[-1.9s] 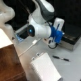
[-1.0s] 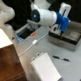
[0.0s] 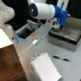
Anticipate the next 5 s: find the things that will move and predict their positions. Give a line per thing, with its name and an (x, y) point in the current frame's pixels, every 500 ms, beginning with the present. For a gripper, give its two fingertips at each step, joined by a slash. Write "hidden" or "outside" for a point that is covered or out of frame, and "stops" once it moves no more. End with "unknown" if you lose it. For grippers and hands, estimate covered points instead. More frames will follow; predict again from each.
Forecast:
black jewelry box lid with beige lining: (70, 23) (67, 32) stops
gripper: (66, 14)/(67, 13) (67, 12)/(67, 12) (68, 12)/(68, 12) (66, 16)/(68, 12) (62, 25)/(66, 15) (59, 35)/(63, 25) (57, 40)/(60, 30) (58, 44)/(60, 34) (59, 44)/(61, 35) (61, 43)/(63, 33) (61, 42)/(63, 35)

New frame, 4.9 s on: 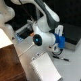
black jewelry box lid with beige lining: (67, 32) (67, 32) (67, 31) (68, 30) (69, 28) (70, 26) (70, 25) (70, 24) (71, 21) (71, 20) (72, 18)
gripper: (61, 43)/(63, 34) (63, 38)/(63, 37) (63, 38)/(63, 37) (63, 34)/(63, 33) (63, 31)/(63, 30) (64, 25)/(64, 24) (65, 21)/(65, 19) (66, 18)/(66, 17) (68, 13)/(68, 12) (69, 11)/(69, 10) (70, 8)/(71, 7)

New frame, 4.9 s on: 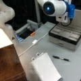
black jewelry box lid with beige lining: (72, 18) (72, 17) (72, 17) (72, 16) (73, 16) stops
gripper: (70, 8)/(71, 7) (71, 7)/(71, 6) (73, 11)/(74, 2) (74, 12)/(77, 1) (75, 12)/(78, 2) (71, 14)/(75, 4) (65, 20)/(70, 10) (59, 29)/(64, 20) (54, 36)/(60, 28) (51, 42)/(58, 34) (48, 45)/(56, 37)

